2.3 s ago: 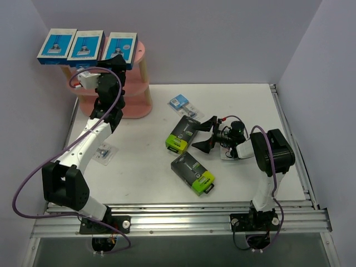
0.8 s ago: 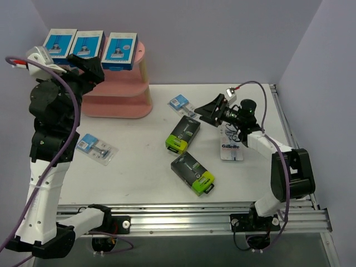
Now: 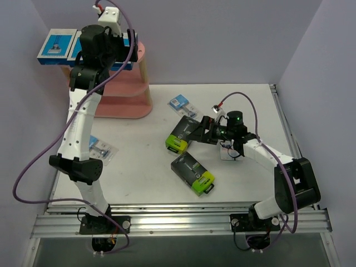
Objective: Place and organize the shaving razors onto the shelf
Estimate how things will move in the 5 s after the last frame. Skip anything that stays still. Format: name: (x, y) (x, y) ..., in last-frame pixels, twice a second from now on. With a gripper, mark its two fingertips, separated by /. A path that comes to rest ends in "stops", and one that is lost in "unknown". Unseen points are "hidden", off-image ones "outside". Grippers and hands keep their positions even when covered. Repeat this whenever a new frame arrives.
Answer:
robot's left gripper: (115, 44)/(137, 47) (121, 43)/(142, 49) (117, 48)/(138, 54) (113, 47)/(134, 52) (110, 45)/(129, 49) (109, 45)/(129, 48) (110, 44)/(130, 47) (104, 36)/(126, 37) (107, 81)/(127, 83) (128, 125)/(145, 128) (135, 128)/(151, 131)
robot's right gripper: (187, 137)/(197, 140) (187, 142)/(198, 144) (188, 146)/(199, 147) (187, 145)/(198, 147) (187, 146)/(198, 149) (187, 146)/(198, 149) (187, 146)/(199, 149) (189, 147)/(202, 148) (193, 144)/(209, 145) (201, 142)/(219, 146) (202, 134)/(219, 137)

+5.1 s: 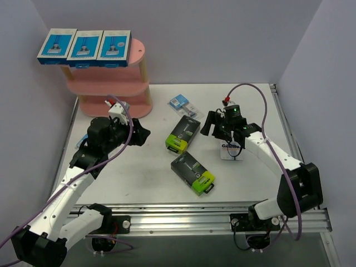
robot's left gripper: (135, 128)/(150, 131) (126, 127)/(144, 130) (112, 126)/(132, 126) (110, 125)/(127, 125) (108, 125)/(128, 125) (108, 125)/(129, 125) (109, 125)/(130, 126) (110, 126)/(130, 126) (110, 126)/(130, 126) (111, 126)/(131, 126) (113, 126)/(133, 127)
robot's right gripper: (201, 132)/(216, 136) (171, 145)/(183, 143) (167, 148)/(173, 145) (169, 153)/(175, 150) (170, 154)/(175, 151) (169, 154)/(175, 149) (169, 153)/(174, 148) (171, 153)/(174, 150) (170, 150)/(172, 149) (173, 133)/(184, 129) (188, 130)/(199, 131)

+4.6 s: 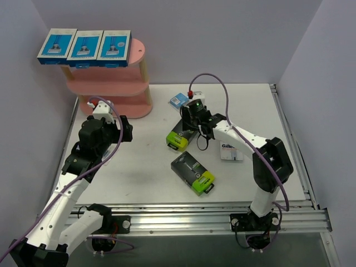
black and green razor box: (184, 133) (182, 132) (171, 130) stops
robot's left gripper: (111, 126)/(131, 126) (113, 126)/(133, 127) (115, 127)/(134, 128) (118, 130)/(136, 128) (134, 157)/(143, 148) (141, 154)/(147, 145) (148, 150)/(153, 142) (151, 148)/(155, 142) (153, 147)/(155, 143) (154, 142)/(156, 139) (156, 141)/(156, 141)
robot's right gripper: (184, 125)/(195, 124) (187, 130)/(198, 131) (173, 129)/(183, 130) (180, 125)/(190, 128) (197, 128)/(205, 132) (199, 133)/(206, 136) (202, 132)/(210, 136) (204, 132)/(212, 137) (206, 133)/(213, 138) stops

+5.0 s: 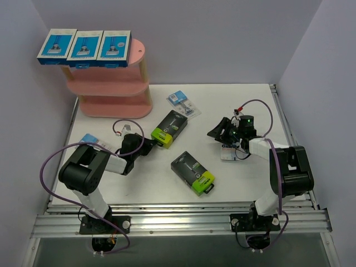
black and green razor box: (170, 129) (160, 131) (149, 137) (138, 144) (130, 150) (128, 152) (131, 150) stops
robot's left gripper: (156, 141)/(156, 141) (148, 136)/(148, 136) (129, 129)/(129, 129) (126, 138)/(126, 138) (126, 142)/(126, 142) (123, 144)/(123, 144) (122, 145)/(124, 144) (116, 145)/(126, 142) (110, 126)/(124, 126) (119, 131)/(137, 134) (118, 135)/(137, 139)
robot's right gripper: (208, 134)/(215, 138) (198, 136)/(206, 141) (191, 136)/(199, 141) (192, 143)/(200, 148) (193, 143)/(201, 148) (193, 144)/(201, 148) (194, 144)/(202, 149) (194, 145)/(202, 149) (194, 147)/(202, 151) (195, 148)/(204, 153) (196, 148)/(207, 154)

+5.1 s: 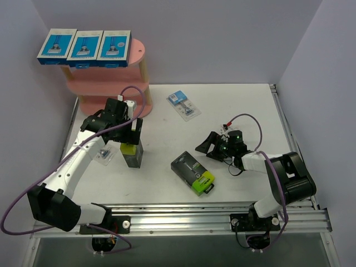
black and green razor box: (132, 149) (132, 149) (131, 148) (117, 142) (114, 128) (101, 108) (94, 102) (84, 96) (82, 88) (80, 84) (79, 81)
robot's left gripper: (119, 138)/(138, 142) (124, 142)/(137, 144) (123, 142)/(135, 144) (100, 144)/(111, 138) (101, 138)/(102, 128) (90, 120)/(87, 112) (85, 115)/(82, 107) (78, 110)/(75, 102) (78, 104)/(75, 96) (77, 98)/(74, 90) (77, 94)/(74, 87)

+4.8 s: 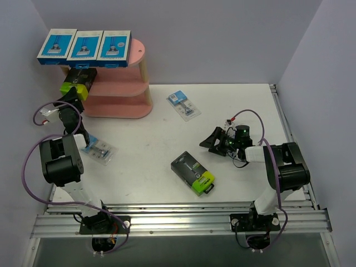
robot's left gripper: (77, 95)/(73, 88) (78, 93)/(75, 86) (78, 92)/(75, 85) (80, 89)/(77, 82) (80, 89)/(77, 82) (80, 89)/(77, 81) (80, 88)/(75, 77) (81, 90)/(77, 78) stops

